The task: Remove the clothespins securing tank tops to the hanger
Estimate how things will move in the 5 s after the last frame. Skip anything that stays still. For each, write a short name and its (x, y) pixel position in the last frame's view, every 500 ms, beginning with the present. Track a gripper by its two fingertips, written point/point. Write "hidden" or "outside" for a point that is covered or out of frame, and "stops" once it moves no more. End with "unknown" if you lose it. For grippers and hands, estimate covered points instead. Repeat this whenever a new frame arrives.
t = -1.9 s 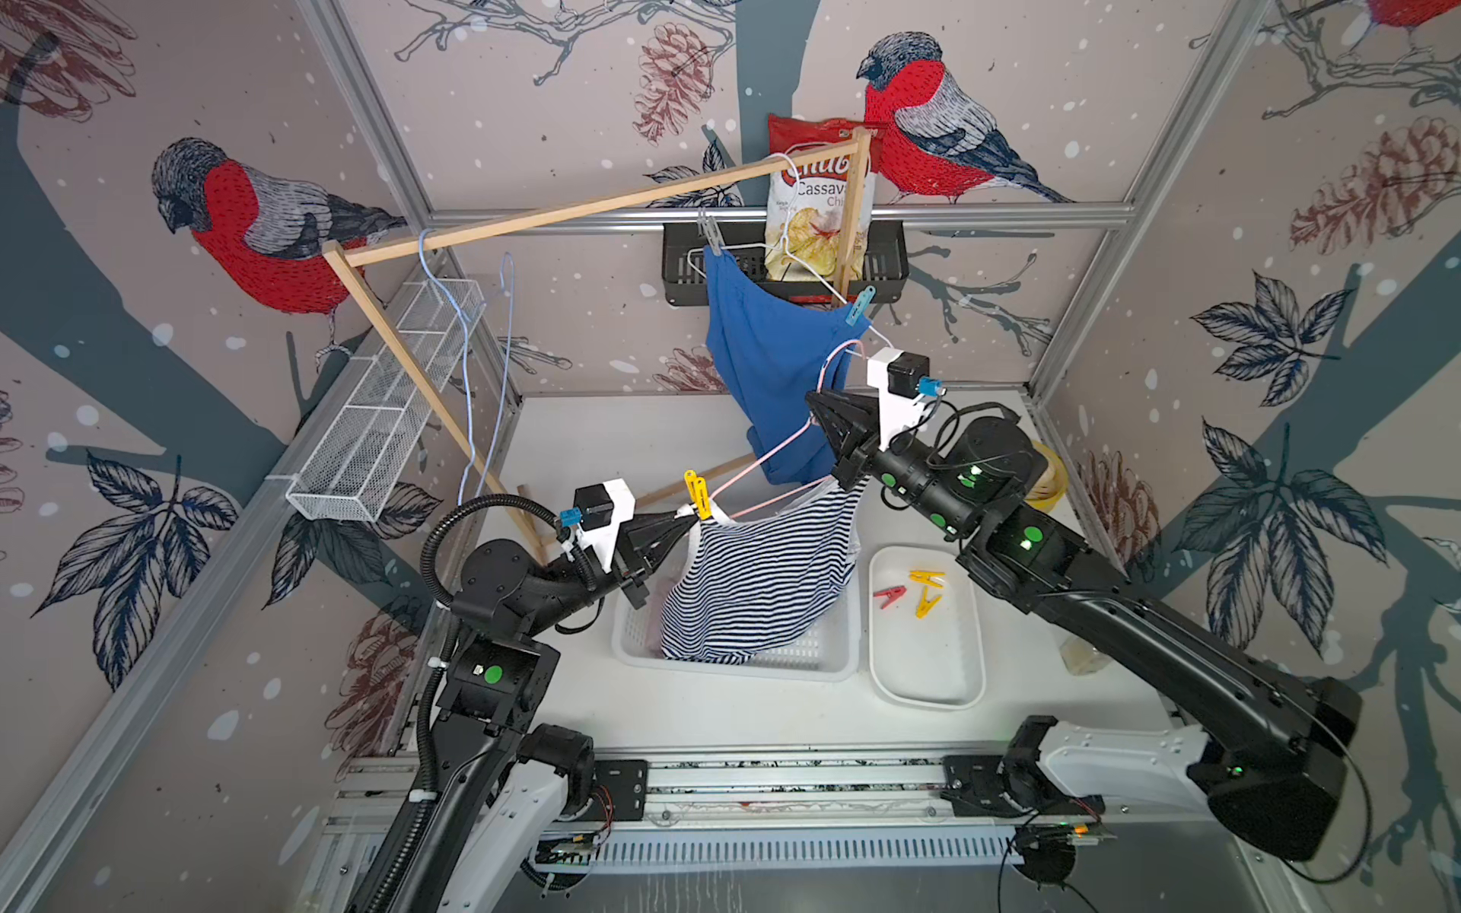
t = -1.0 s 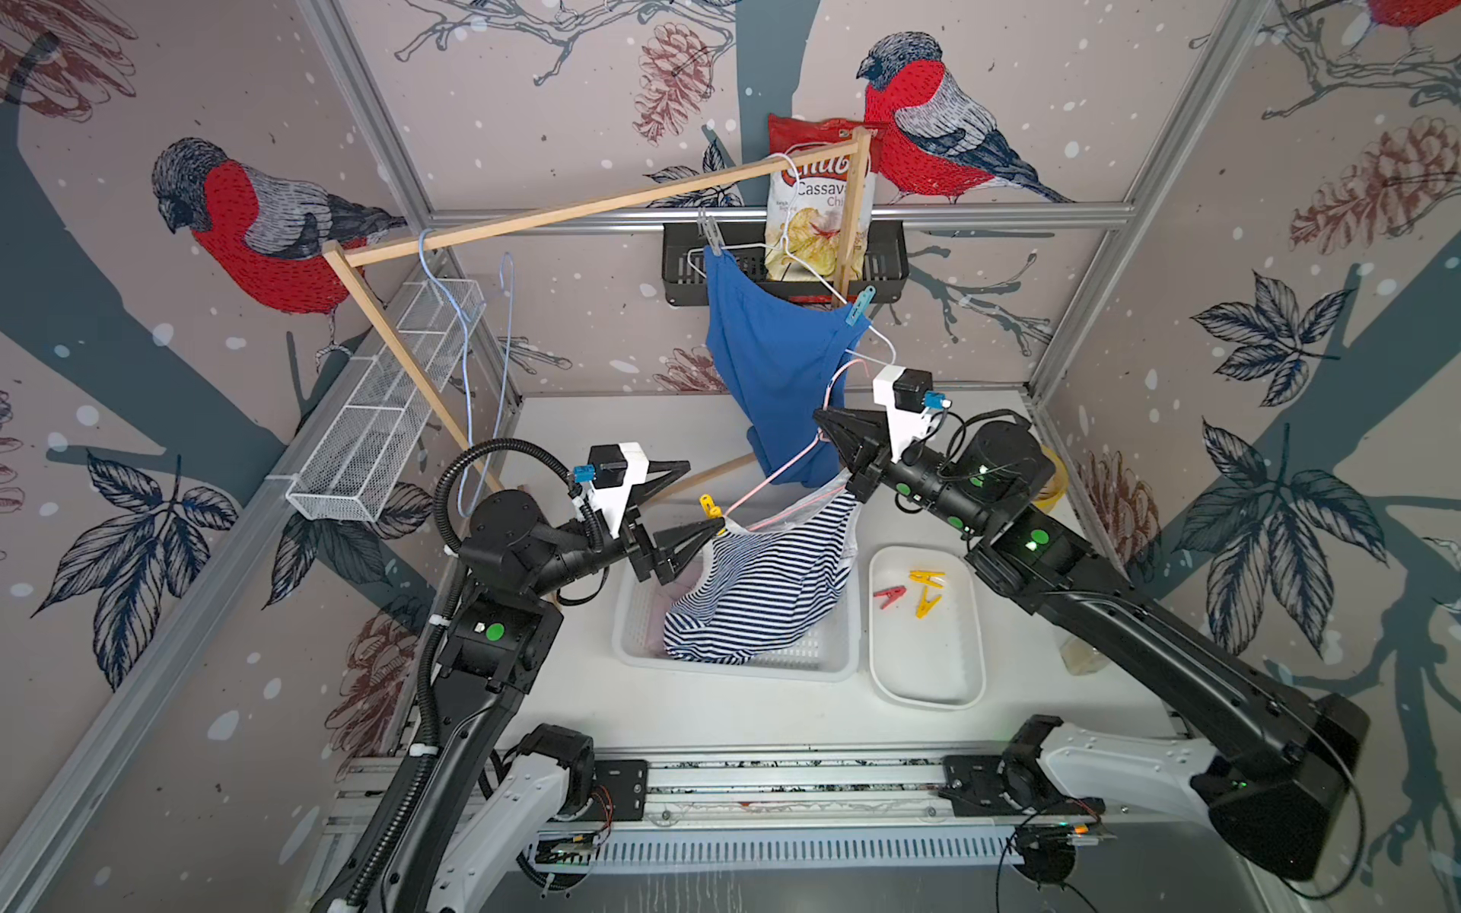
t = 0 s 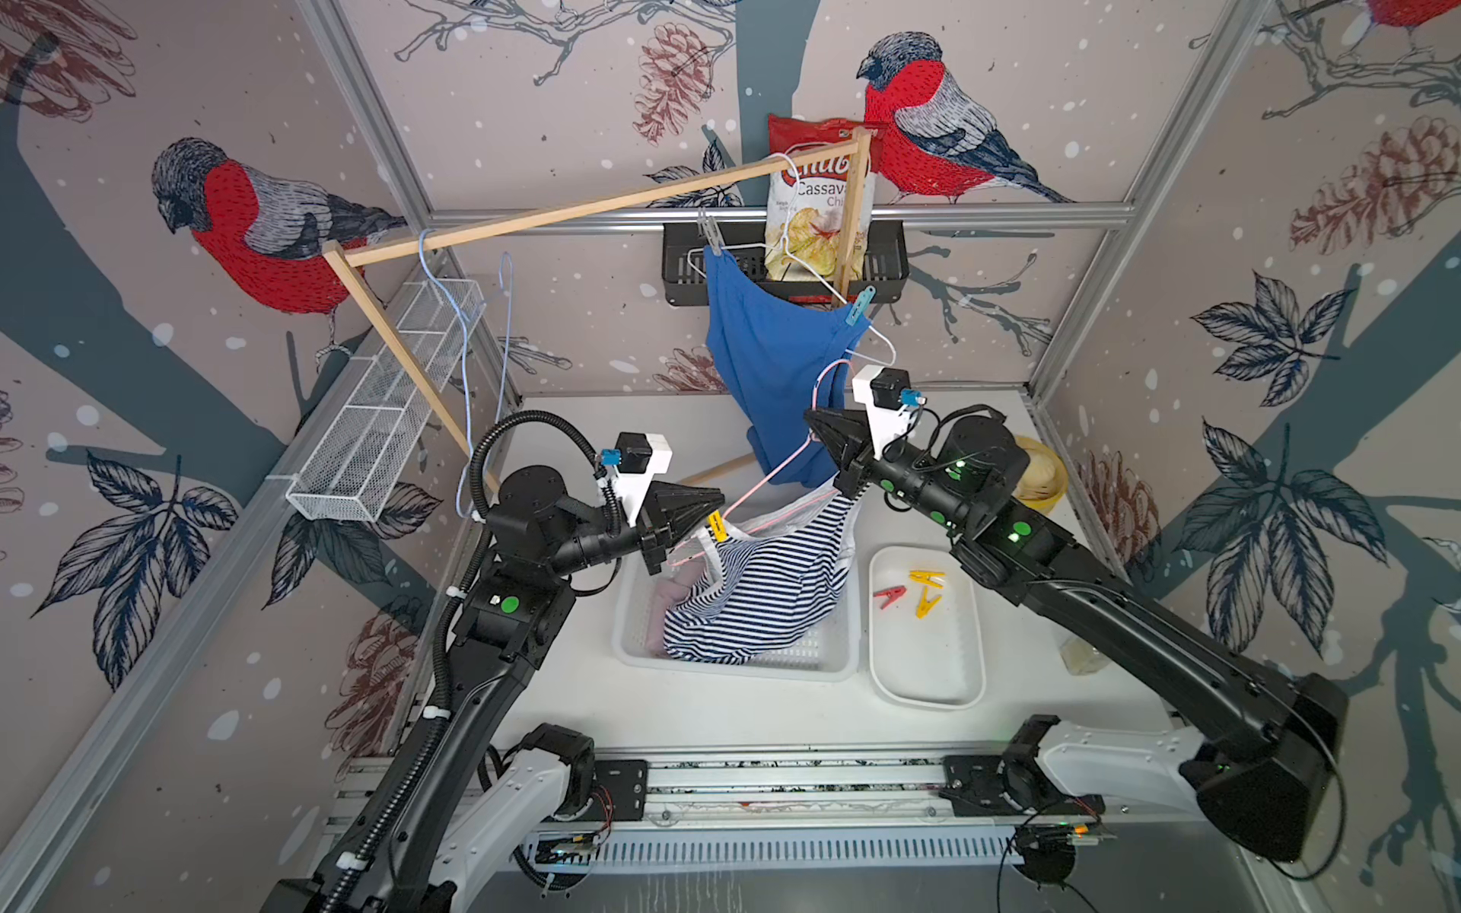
yellow clothespin: (717, 525) (708, 520) (692, 507) (700, 510) (712, 513) (737, 508) (804, 532) (816, 539) (826, 531) (894, 547) (920, 582)
pink wire hanger: (783, 475) (776, 477) (770, 481) (774, 508) (778, 538) (778, 553) stops
robot's left gripper: (719, 494)/(721, 497) (708, 489)/(711, 492) (686, 475)/(689, 478) (700, 479)/(703, 482) (702, 483)/(705, 485) (728, 471)/(731, 472) (813, 506)/(814, 510) (824, 511)/(827, 521) (775, 470)/(812, 527) (730, 487)/(781, 509) (717, 502)/(764, 513)
robot's right gripper: (806, 413)/(808, 410) (799, 418)/(802, 415) (790, 424)/(793, 422) (756, 477)/(758, 475) (746, 497)/(770, 478) (798, 514)/(815, 483) (812, 562)/(810, 511) (806, 555)/(805, 539) (808, 544)/(809, 536) (895, 560)/(904, 561) (914, 589)/(922, 592)

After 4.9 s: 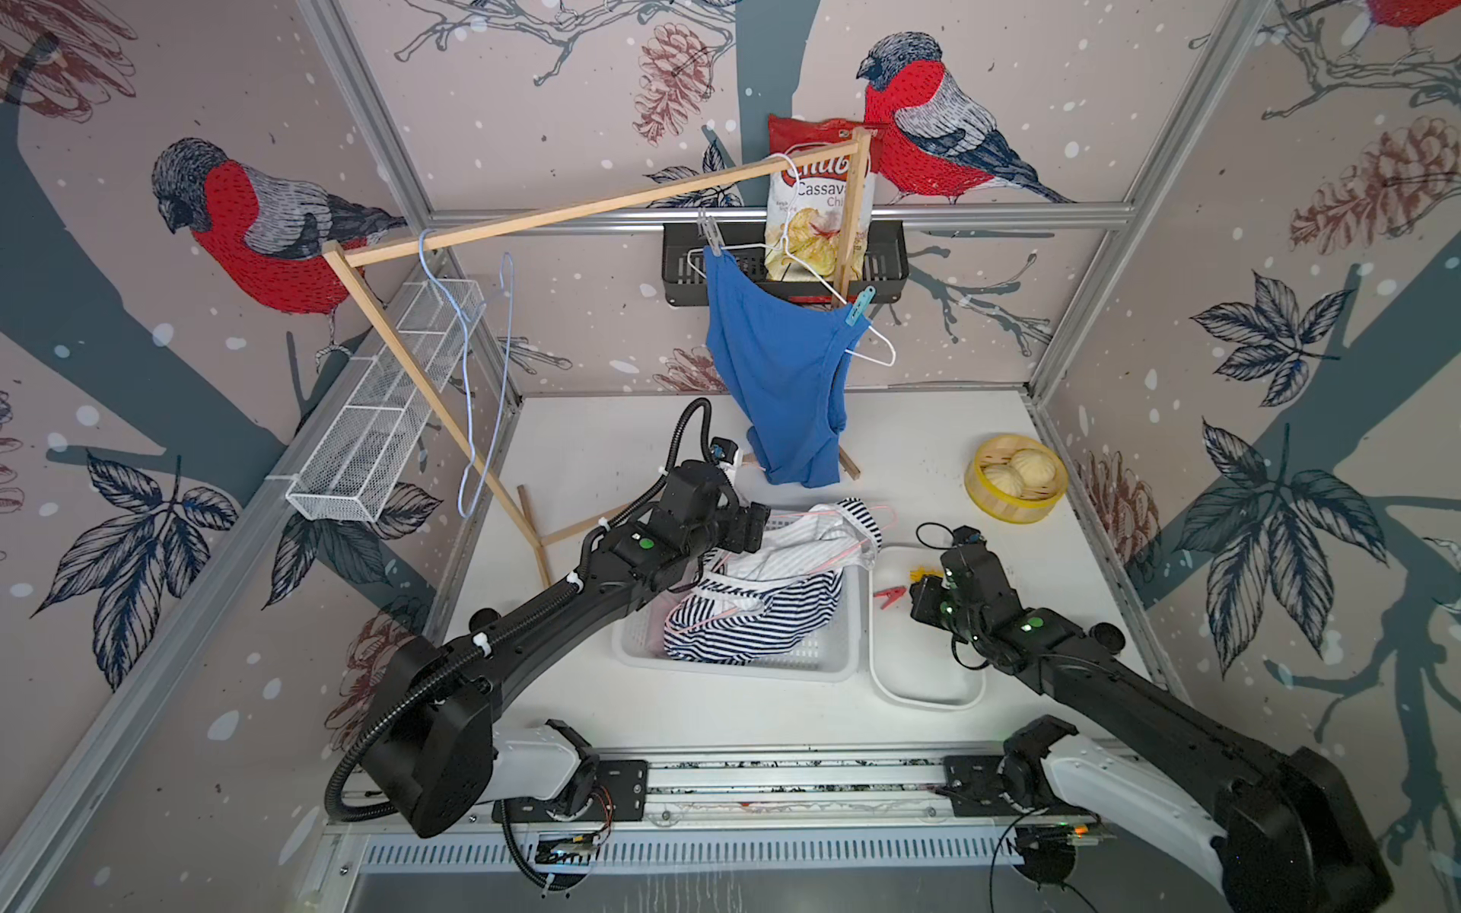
pink wire hanger: (778, 555) (778, 555) (778, 555) (769, 546) (751, 472) (742, 452) (744, 445) (746, 446) (753, 441) (770, 438) (794, 438)
striped tank top: (762, 589) (762, 589) (762, 589) (767, 582) (765, 568) (762, 557) (759, 555) (760, 555) (772, 547) (767, 558) (752, 582)
robot's left gripper: (719, 497)/(768, 511) (728, 520)/(761, 528) (746, 531)/(755, 535) (739, 518)/(741, 519) (705, 471)/(708, 473) (685, 443)/(688, 445) (681, 433)/(684, 435) (682, 442)/(684, 444) (681, 448)/(684, 451) (704, 413)/(708, 416) (740, 425)/(742, 428)
robot's right gripper: (913, 589)/(922, 592) (908, 593)/(916, 596) (895, 589)/(922, 599) (893, 572)/(922, 580) (883, 522)/(916, 522) (848, 462)/(881, 455) (813, 433)/(833, 427) (826, 429)/(828, 429) (913, 418)/(915, 418) (854, 494)/(856, 493) (807, 530)/(826, 524)

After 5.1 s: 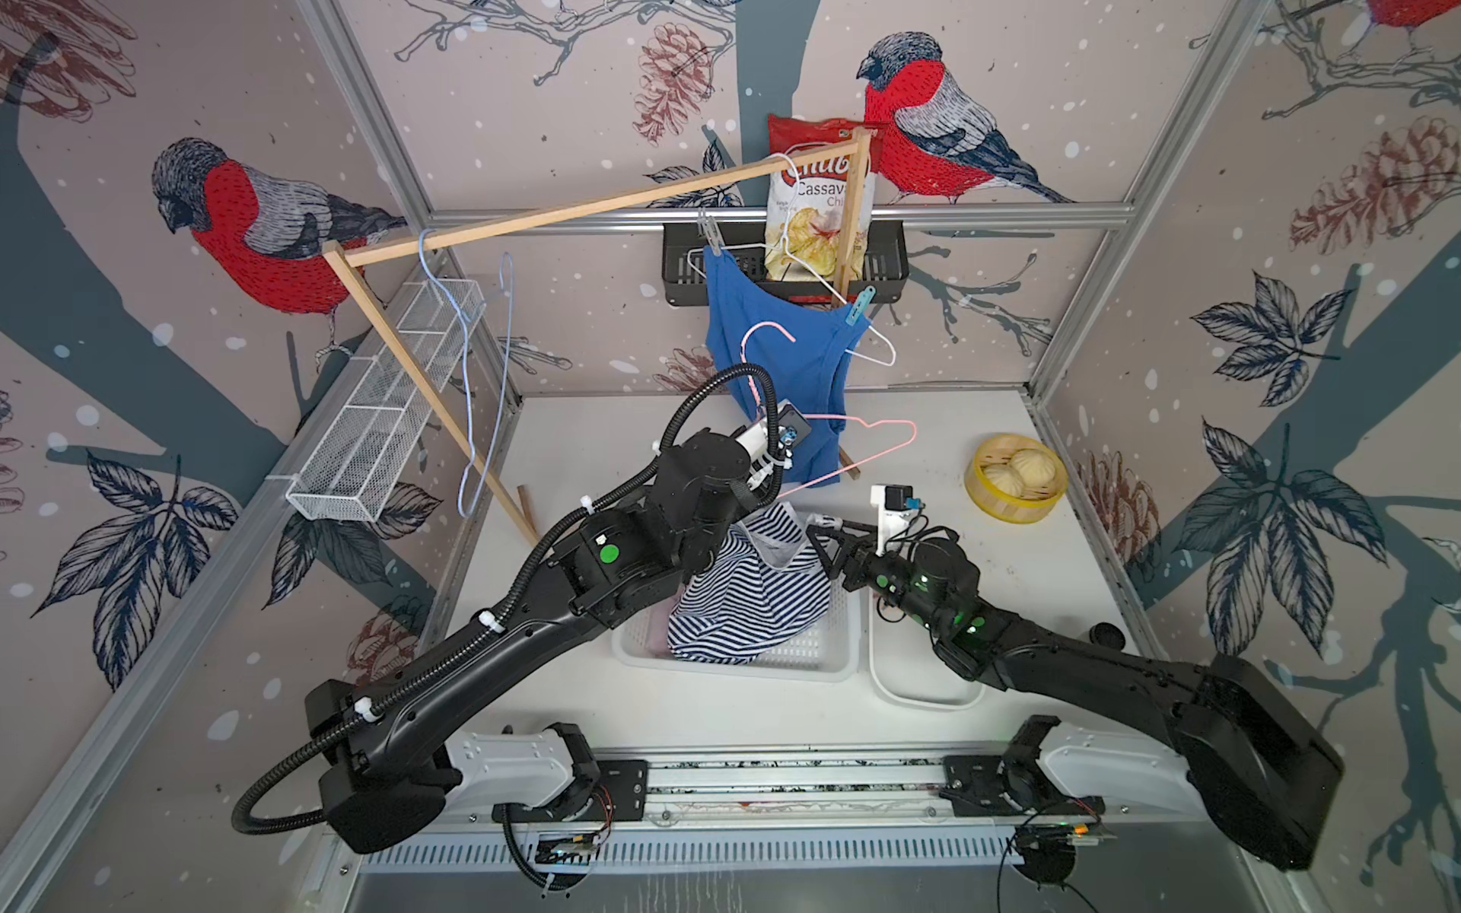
pink wire hanger: (799, 438) (790, 425) (790, 425) (790, 420) (788, 412) (785, 404) (740, 383) (705, 370) (695, 381) (728, 423) (743, 456)
robot's left gripper: (741, 428)/(743, 431) (735, 414)/(738, 416) (738, 413)/(741, 416) (734, 411)/(737, 413) (729, 410)/(732, 413) (734, 403)/(737, 405) (688, 395)/(692, 396) (657, 383)/(661, 384) (641, 395)/(645, 396) (677, 439)/(681, 440) (686, 462)/(689, 464)
robot's right gripper: (809, 529)/(833, 523) (834, 562)/(868, 546) (773, 570)/(810, 533) (726, 555)/(755, 512) (717, 550)/(718, 548) (667, 587)/(667, 584) (651, 594)/(651, 592) (701, 585)/(702, 583) (761, 571)/(764, 568) (787, 563)/(812, 526) (790, 499)/(833, 448)

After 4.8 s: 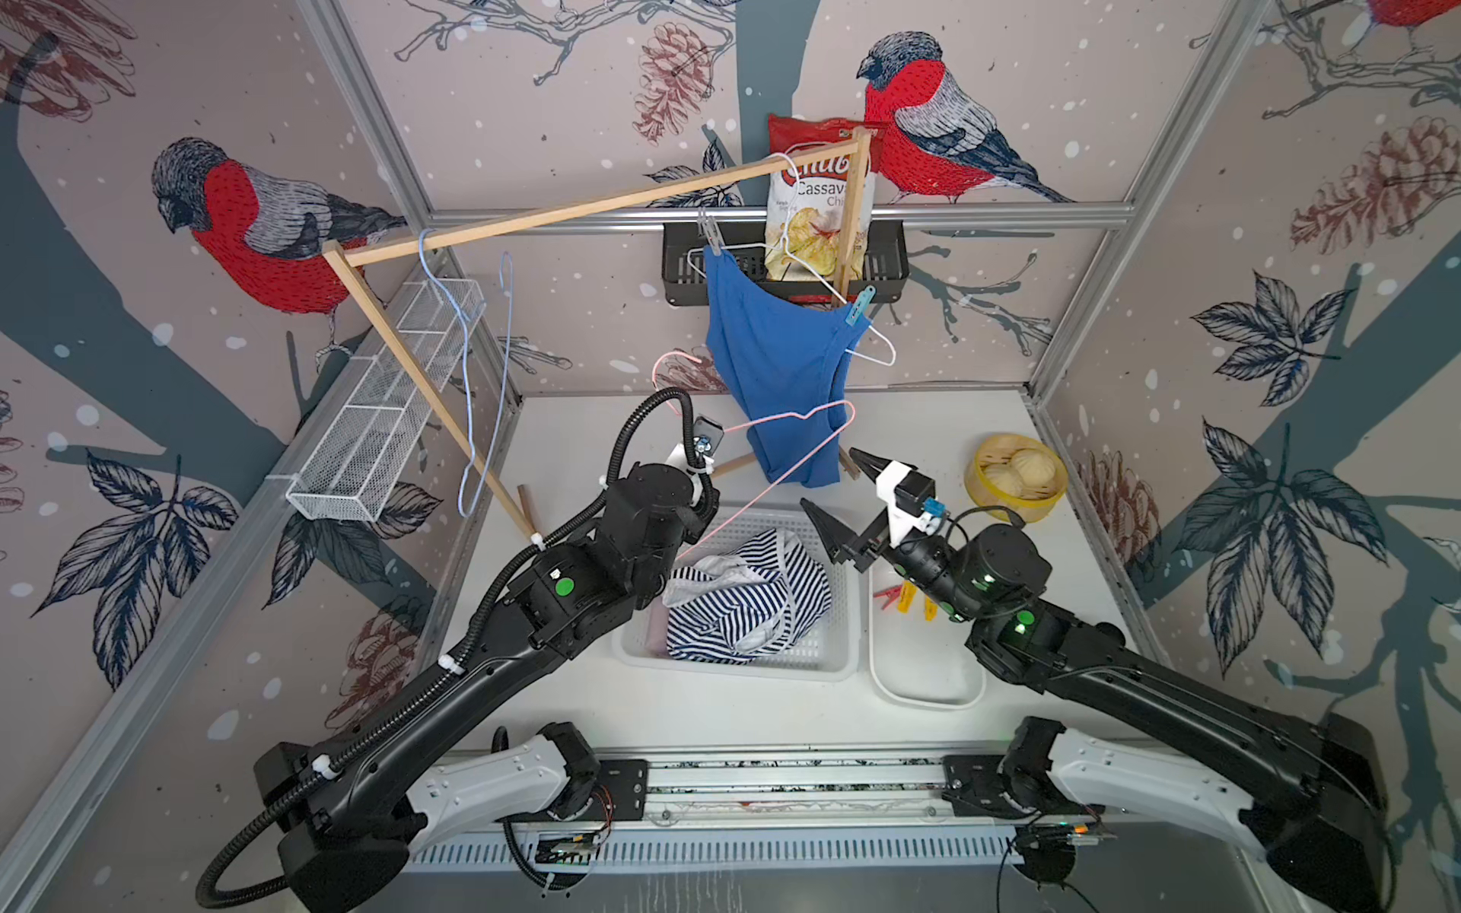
pink wire hanger: (737, 447) (754, 475) (766, 503) (759, 509) (764, 505) (786, 510) (803, 517) (810, 524) (814, 521) (813, 520) (807, 532)
robot's left gripper: (684, 456)/(687, 458) (688, 477)/(690, 480) (693, 493)/(695, 496) (695, 500)/(698, 502) (669, 488)/(724, 556) (680, 502)/(728, 564) (718, 533)/(750, 599) (730, 553)/(746, 581) (729, 561)/(732, 566) (706, 500)/(751, 558) (692, 499)/(735, 561)
robot's right gripper: (803, 500)/(848, 454) (781, 500)/(807, 457) (775, 507)/(789, 476) (768, 493)/(768, 491) (808, 485)/(810, 482) (853, 489)/(855, 485) (872, 487)/(874, 484) (877, 500)/(879, 496) (870, 494)/(888, 471) (879, 488)/(881, 486) (864, 513)/(864, 510)

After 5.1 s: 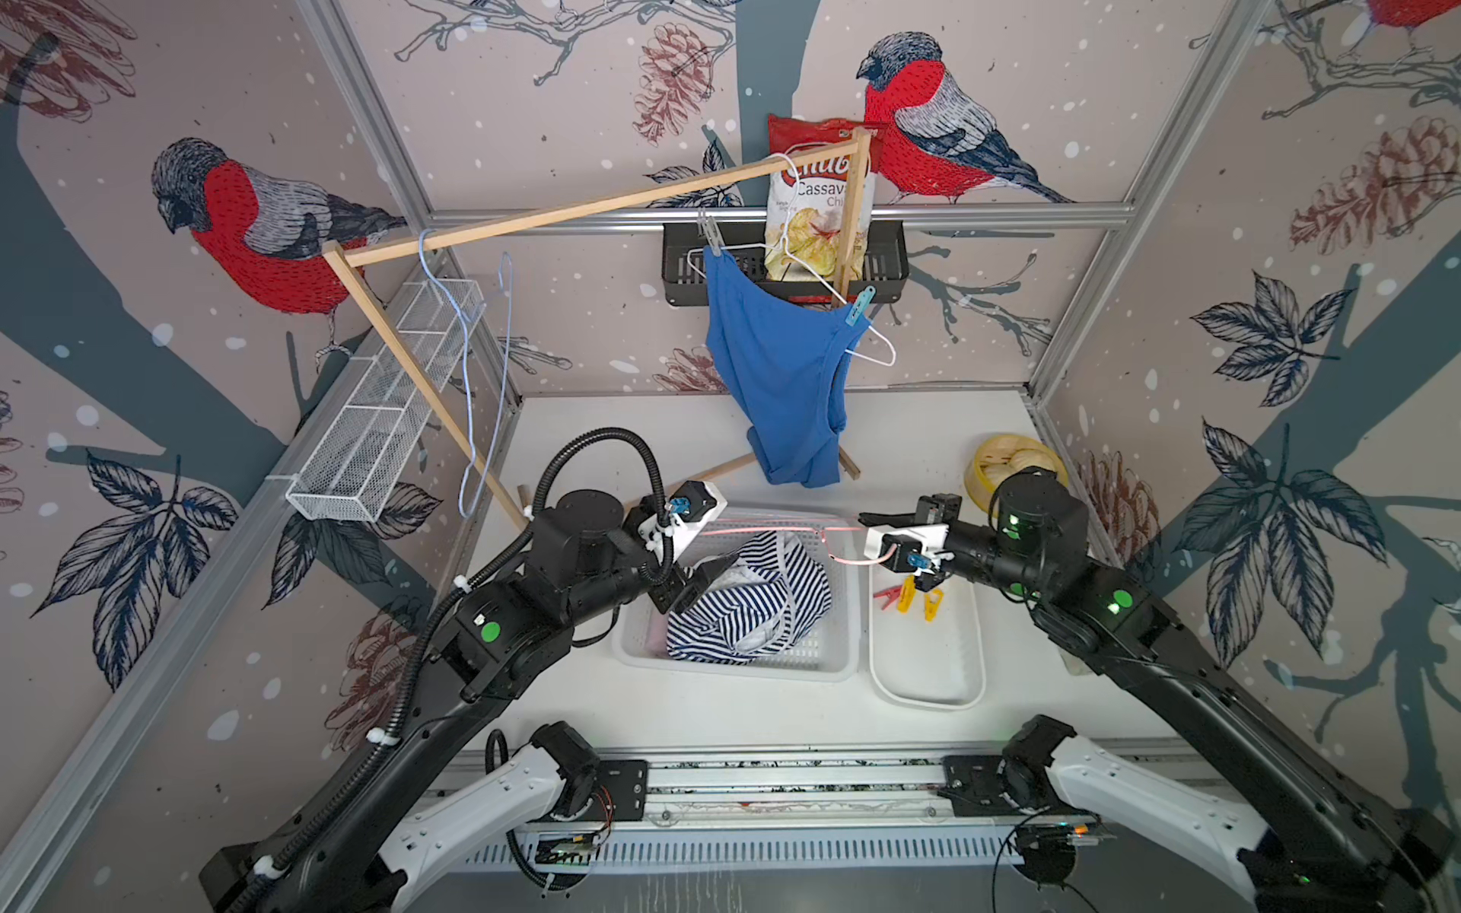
pink wire hanger: (806, 534) (806, 532) (790, 484) (661, 349) (625, 327) (570, 299) (568, 305) (556, 332) (577, 334) stops
robot's left gripper: (697, 507)/(731, 554) (717, 551)/(719, 555) (692, 523)/(695, 526) (610, 453)/(616, 456) (585, 443)/(591, 443) (538, 413)/(544, 413) (541, 426)/(599, 421) (559, 427)/(637, 429) (540, 425)/(621, 430) (631, 432)/(695, 459) (666, 375)/(724, 416)
robot's right gripper: (863, 518)/(864, 515) (867, 512)/(867, 509) (867, 526)/(894, 457) (883, 496)/(930, 433) (876, 477)/(927, 414) (875, 482)/(923, 418) (872, 487)/(919, 424) (866, 488)/(910, 425) (877, 484)/(925, 423) (888, 472)/(942, 430) (915, 436)/(973, 406)

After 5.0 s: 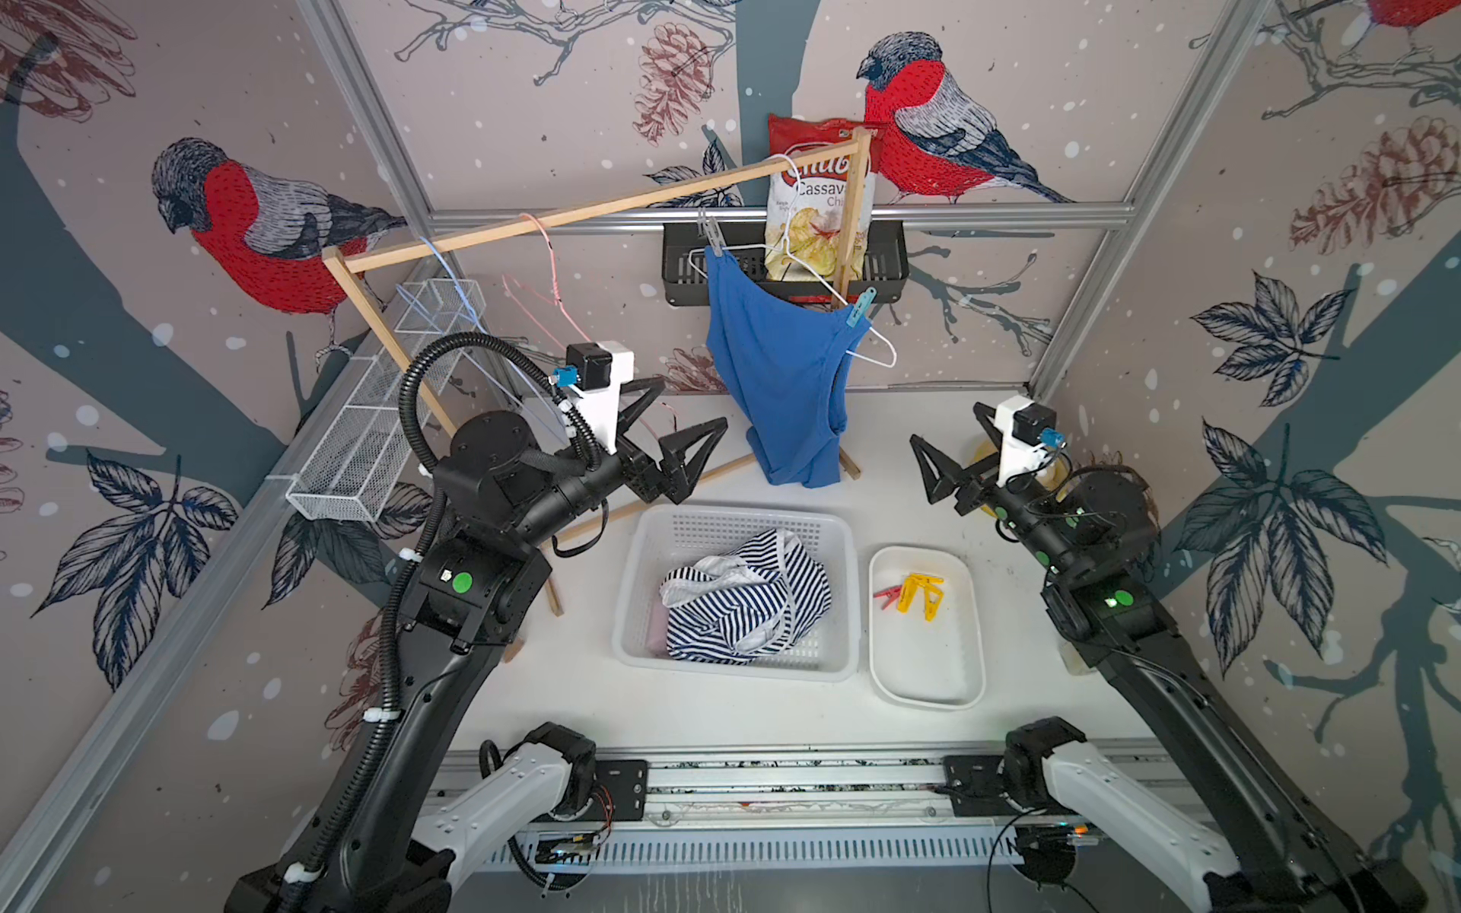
blue tank top: (783, 370) (783, 370) (783, 370) (783, 370) (783, 369) (783, 363) (783, 357) (783, 353) (785, 339) (793, 344) (811, 376)
white wire hanger: (794, 274) (794, 274) (794, 274) (794, 274) (795, 273) (801, 268) (803, 263) (800, 256) (804, 231) (815, 228) (837, 264)
teal clothespin: (861, 306) (861, 306) (861, 306) (861, 306) (860, 306) (857, 307) (857, 304) (860, 297) (868, 279) (890, 290) (921, 339)
grey clothespin: (710, 235) (710, 235) (710, 235) (710, 235) (714, 232) (735, 219) (743, 209) (737, 203) (738, 177) (744, 169) (760, 198)
robot's left gripper: (663, 382)/(722, 421) (721, 321)/(775, 367) (769, 347)/(824, 385) (755, 399)/(809, 428) (733, 415)/(790, 443) (731, 419)/(787, 447) (714, 416)/(773, 444) (718, 417)/(777, 448) (722, 408)/(781, 440) (715, 410)/(775, 443) (708, 426)/(767, 461)
robot's right gripper: (914, 437)/(972, 408) (914, 423)/(971, 393) (927, 369)/(982, 351) (884, 338)/(935, 325) (861, 316)/(899, 302) (841, 327)/(855, 320) (846, 324)/(849, 323) (848, 327)/(850, 325) (849, 298)/(852, 296) (870, 305)/(873, 303) (898, 362)/(900, 360)

